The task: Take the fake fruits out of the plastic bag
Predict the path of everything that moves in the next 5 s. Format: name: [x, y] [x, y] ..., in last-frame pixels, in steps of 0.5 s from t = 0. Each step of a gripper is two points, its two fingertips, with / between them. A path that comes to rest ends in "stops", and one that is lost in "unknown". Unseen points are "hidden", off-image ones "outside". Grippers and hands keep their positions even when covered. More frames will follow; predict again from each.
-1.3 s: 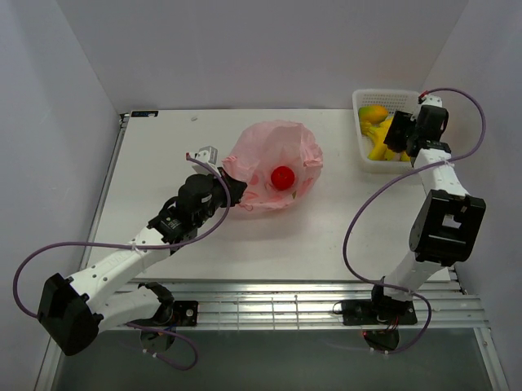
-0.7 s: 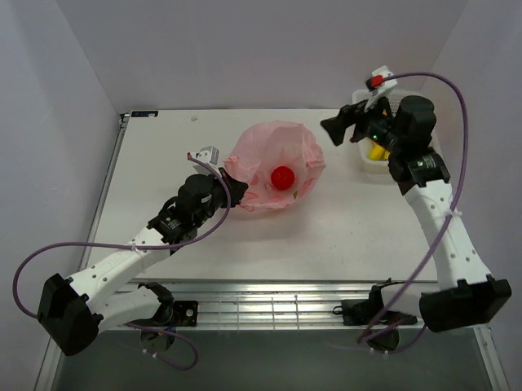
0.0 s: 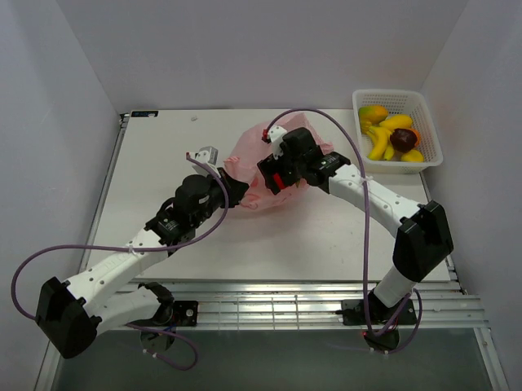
pink plastic bag: [276, 164] [271, 163] [268, 164] [272, 161] [275, 161] [274, 172] [276, 178] [272, 189] [261, 194] [193, 165] [201, 166]
round red fruit: [282, 178] [279, 177] [276, 176] [276, 172] [271, 178] [298, 157] [347, 107] hidden [371, 133] stops
robot's left gripper: [247, 184]/[247, 184] [250, 189]/[250, 189] [252, 194]/[252, 194] [248, 194]/[248, 194] [245, 191]/[245, 191] [241, 189]/[241, 189] [240, 198]/[240, 198] [235, 216]/[235, 216] [223, 182]/[223, 182] [160, 130]/[160, 130] [234, 119]/[234, 119]
robot's right gripper: [266, 185]/[286, 169] [270, 182]/[292, 173] [268, 177]/[290, 172] [264, 169]/[284, 162] [253, 192]/[269, 181] [266, 200]/[273, 177] [362, 100]/[389, 96] [377, 117]/[402, 120] [381, 111]/[407, 114] [375, 139]/[401, 144] [376, 141]/[403, 146]

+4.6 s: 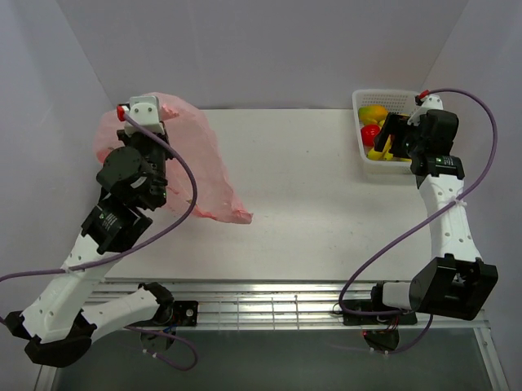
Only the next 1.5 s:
pink plastic bag: [171, 156] [214, 170] [227, 173] [231, 172]
robot's left gripper: [155, 117]/[155, 117] [262, 144]/[262, 144] [275, 139]/[291, 161] [206, 121]/[240, 128]
robot's right gripper: [376, 138]/[402, 143] [378, 143]/[405, 147] [380, 145]/[409, 149] [385, 154]/[415, 161]

